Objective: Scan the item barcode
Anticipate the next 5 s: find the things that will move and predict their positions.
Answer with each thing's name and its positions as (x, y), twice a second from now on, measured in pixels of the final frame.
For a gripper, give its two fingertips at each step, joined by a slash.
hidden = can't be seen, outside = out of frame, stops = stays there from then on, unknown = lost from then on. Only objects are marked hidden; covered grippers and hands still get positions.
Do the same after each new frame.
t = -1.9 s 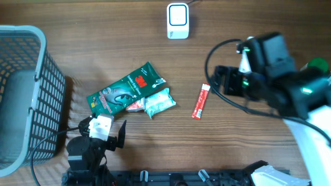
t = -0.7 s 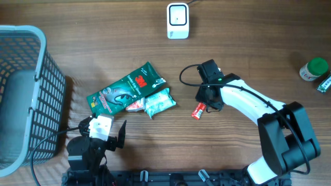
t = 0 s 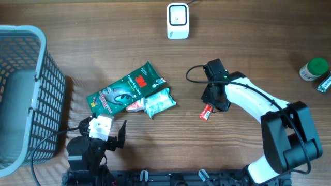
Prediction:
red stick sachet: (211, 103) (211, 103) (211, 102) (212, 98) (229, 95) (233, 104) (233, 100) (232, 78) (223, 61) (214, 67) (214, 67)
right gripper: (209, 100)/(214, 103) (208, 89)/(219, 100) (210, 95)/(218, 101) (210, 96)/(215, 99) (227, 93)/(230, 97) (234, 92)/(240, 104) (235, 93)/(238, 102) (232, 76)/(233, 80) (221, 61)/(222, 64) (213, 68)/(213, 70) (213, 68)/(213, 70)

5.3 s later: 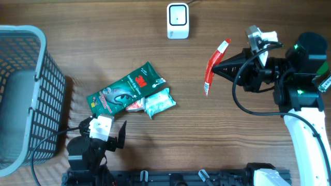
red stick sachet: (214, 67) (210, 56) (201, 38) (210, 30) (255, 41) (295, 53) (302, 66) stops
green 3M gloves package: (126, 90) (126, 90) (126, 90) (126, 90) (126, 90) (126, 90) (126, 90) (126, 90) (122, 89) (135, 87) (172, 113)
small red tissue pack: (136, 104) (136, 104) (136, 104) (136, 104) (136, 104) (136, 104) (136, 104) (135, 104) (135, 103) (139, 108) (140, 116)
right gripper: (213, 68)/(213, 70) (208, 58)/(209, 60) (200, 38)/(201, 41) (210, 29)/(211, 32) (253, 39)/(256, 42) (287, 43)/(293, 49) (247, 22)/(265, 44) (149, 71)/(167, 88) (140, 77)/(150, 86) (154, 72)/(158, 76) (199, 97)/(201, 100)

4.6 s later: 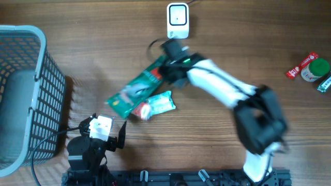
green 3M gloves package: (141, 87) (184, 122) (192, 113) (201, 100) (222, 83) (205, 10) (185, 4) (233, 15) (292, 46) stops
small red tissue pack: (141, 110) (139, 119) stops
right gripper: (160, 69)/(162, 73) (214, 107)/(215, 110) (222, 102)/(222, 105) (228, 94)/(228, 97) (244, 63)/(246, 66) (228, 0)/(229, 3) (203, 0)/(204, 1) (253, 5)/(255, 9) (322, 42)/(322, 47) (247, 67)/(253, 74) (173, 92)/(184, 102)

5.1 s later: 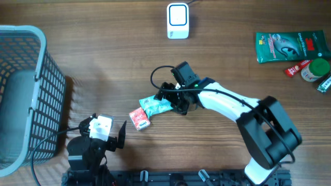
light teal wipes pack: (157, 104) (175, 80) (190, 105) (193, 104) (194, 72) (190, 15) (186, 15) (183, 14) hidden hidden hidden
right gripper: (158, 97)/(171, 107) (183, 81)/(185, 85) (200, 105)/(201, 108) (202, 105)/(202, 108) (200, 74)/(201, 76) (192, 17)/(194, 17) (188, 16)/(191, 16) (201, 24)/(205, 25) (283, 70)/(293, 78) (216, 64)/(230, 81) (186, 82)/(198, 100)

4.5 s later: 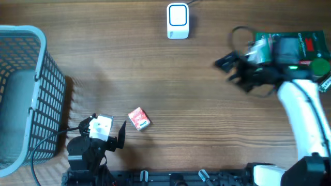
small red tissue pack: (139, 119) (139, 119) (139, 118) (136, 118) (148, 113) (170, 105) (177, 108) (179, 114) (179, 114) (179, 115) (181, 109)
right gripper: (216, 64)/(230, 81) (186, 82)/(198, 100) (155, 100)/(165, 118) (138, 110)/(146, 126) (148, 107)/(154, 118) (169, 98)/(176, 104) (172, 101)/(180, 107) (170, 106)/(181, 113) (180, 101)/(195, 124) (181, 107)/(187, 120) (184, 105)/(188, 113)

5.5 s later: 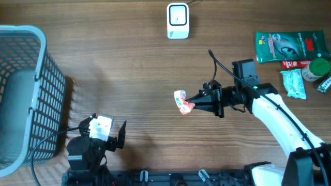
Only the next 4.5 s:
small red tissue pack: (184, 102) (183, 101) (186, 83) (194, 22) (177, 5) hidden (306, 107) hidden (307, 107) (307, 107)
right gripper: (187, 100)/(192, 106) (187, 99)/(192, 105) (189, 81)/(195, 87) (199, 22)/(199, 27) (197, 5)/(200, 10) (252, 44)/(256, 52) (288, 92)/(293, 108) (260, 71)/(265, 97) (263, 81)/(239, 99) (262, 87)/(232, 96)

